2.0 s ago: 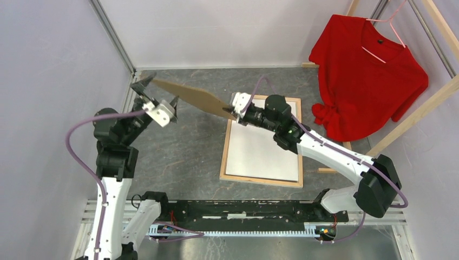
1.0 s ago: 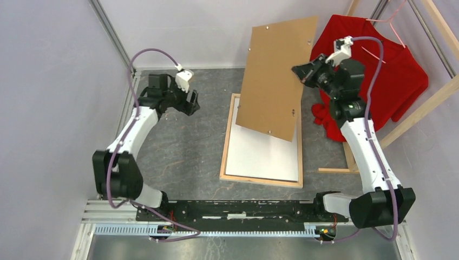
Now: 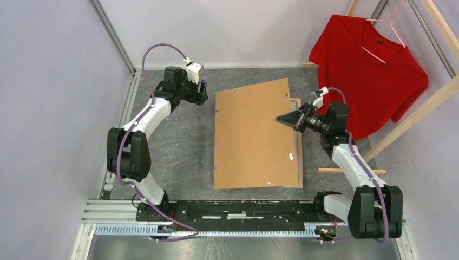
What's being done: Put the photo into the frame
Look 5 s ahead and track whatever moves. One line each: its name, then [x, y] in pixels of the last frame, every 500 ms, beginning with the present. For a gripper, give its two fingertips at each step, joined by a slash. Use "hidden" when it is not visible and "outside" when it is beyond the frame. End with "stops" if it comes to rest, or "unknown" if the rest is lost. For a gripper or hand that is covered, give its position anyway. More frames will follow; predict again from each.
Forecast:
brown backing board: [255, 136] [244, 136] [240, 135] [242, 134] [245, 129] [251, 125] [260, 129] [266, 133] stops
robot's left gripper: [196, 92]/[207, 97] [193, 96]/[205, 101] [195, 97]/[207, 102] [198, 104]/[209, 112] [195, 118]/[205, 126] [190, 123]/[201, 132] [192, 127]/[202, 137] stops
robot's right gripper: [277, 118]/[277, 118] [268, 119]/[268, 119] [266, 121]/[266, 121] [268, 122]/[268, 122] [273, 118]/[273, 118] [277, 115]/[277, 115] [287, 119]/[287, 119] stops

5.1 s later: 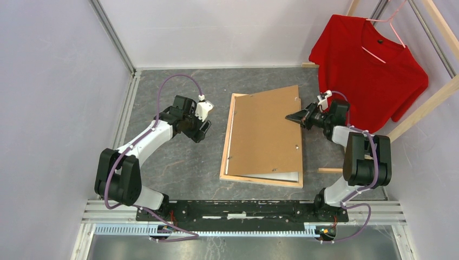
brown backing board: [265, 133] [263, 134] [255, 137] [251, 139] [248, 141] stops
wooden picture frame: [263, 139] [263, 139] [255, 141] [251, 142] [248, 143] stops
robot's left gripper: [194, 128]/[204, 137] [199, 130]/[208, 139] [200, 135]/[209, 144] [196, 134]/[205, 142] [193, 132]/[202, 140] [193, 131]/[203, 139] [194, 131]/[203, 139] [197, 132]/[206, 140] [201, 141]/[204, 143] [204, 143]/[208, 145] [206, 145]/[208, 146]
robot's right gripper: [287, 117]/[287, 117] [284, 120]/[284, 120] [276, 124]/[276, 124] [262, 126]/[271, 133] [262, 126]/[277, 131] [260, 127]/[276, 130] [263, 129]/[282, 129] [262, 125]/[281, 124] [237, 148]/[238, 148] [216, 162]/[217, 161] [212, 163]/[212, 163]

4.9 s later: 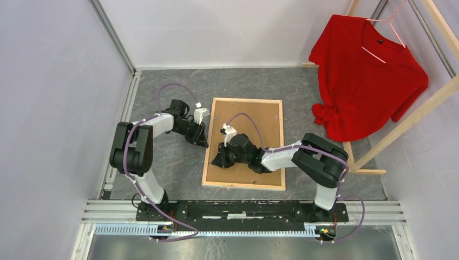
robot's left gripper: [206, 145]/[208, 146] [207, 145]/[208, 146] [206, 145]/[208, 146] [206, 145]/[208, 146] [205, 132]/[207, 133] stops
robot's right gripper: [212, 163]/[213, 162] [211, 164]/[211, 164] [209, 164]/[210, 163] [209, 163]/[210, 162] [219, 130]/[221, 130] [217, 124]/[218, 124] [217, 121]/[217, 121] [217, 119]/[217, 119] [217, 118]/[217, 118] [216, 117]/[216, 117] [215, 119]/[219, 119]

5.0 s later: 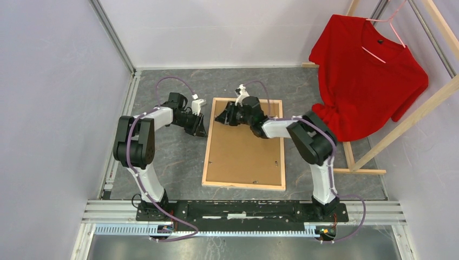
brown backing board: [246, 144] [246, 144] [245, 142] [240, 143] [240, 143] [240, 143] [240, 146] [238, 150] stops
wooden picture frame: [246, 144] [246, 144] [245, 142] [240, 143] [240, 143] [240, 143] [240, 146] [238, 150] stops
robot's left gripper: [205, 135]/[207, 136] [202, 144]/[205, 146] [205, 150]/[207, 153] [210, 165]/[213, 174] [186, 112]/[191, 118] [182, 117]/[185, 120] [183, 138]/[185, 141] [179, 145]/[183, 151] [185, 148]/[187, 151] stops
robot's right gripper: [217, 118]/[221, 118] [276, 112]/[290, 117] [261, 108]/[274, 113] [233, 99]/[247, 101] [270, 107]/[287, 111] [281, 148]/[297, 154] [278, 140]/[294, 146] [275, 116]/[291, 121] [232, 140]/[243, 139] [197, 155]/[202, 153] [193, 155]/[197, 154]

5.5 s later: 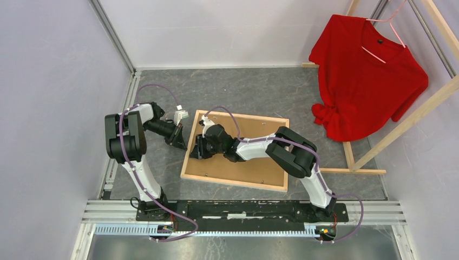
brown backing board: [238, 150] [238, 150] [238, 150] [237, 150] [237, 150] [238, 149] [240, 145] [238, 138] [237, 135] [237, 137] [235, 143]
wooden picture frame: [238, 150] [238, 150] [238, 150] [237, 150] [237, 150] [238, 150] [240, 146] [238, 138] [237, 135] [237, 137] [235, 143]
robot's left gripper: [187, 149]/[187, 149] [187, 149]/[187, 149] [187, 149]/[187, 149] [187, 149]/[187, 149] [184, 148]/[184, 148] [184, 156]/[185, 157] [191, 165]/[191, 166] [199, 163]/[200, 170] [181, 119]/[185, 122] [187, 129]/[190, 131] [192, 153]/[193, 156]
robot's right gripper: [190, 156]/[194, 155] [190, 156]/[193, 155] [189, 156]/[192, 155] [187, 155]/[190, 154] [218, 130]/[227, 130] [283, 133]/[298, 141] [262, 111]/[277, 116] [252, 95]/[268, 98] [275, 136]/[292, 140] [265, 144]/[279, 149] [259, 124]/[272, 129]

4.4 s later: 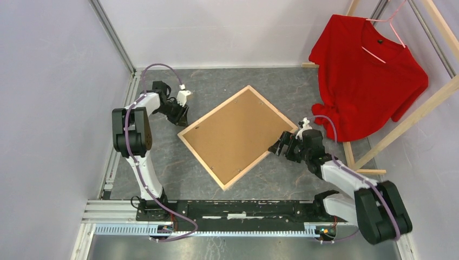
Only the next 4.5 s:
brown backing board: [237, 135] [236, 142] [235, 147] stops
wooden picture frame: [237, 135] [236, 142] [235, 147] stops
robot's left gripper: [185, 124]/[189, 127] [190, 150]/[192, 153] [191, 153]/[194, 157] [195, 157]/[195, 158] [195, 157]/[196, 157] [195, 156]/[195, 157] [195, 156]/[195, 157] [195, 156]/[195, 157] [194, 156]/[195, 156] [194, 160]/[194, 161]
robot's right gripper: [269, 149]/[283, 154] [259, 128]/[273, 134] [254, 126]/[267, 127] [214, 162]/[224, 158] [195, 170]/[203, 166] [195, 172]/[203, 168] [193, 171]/[201, 167] [192, 171]/[199, 167] [209, 153]/[220, 150] [262, 122]/[277, 126]

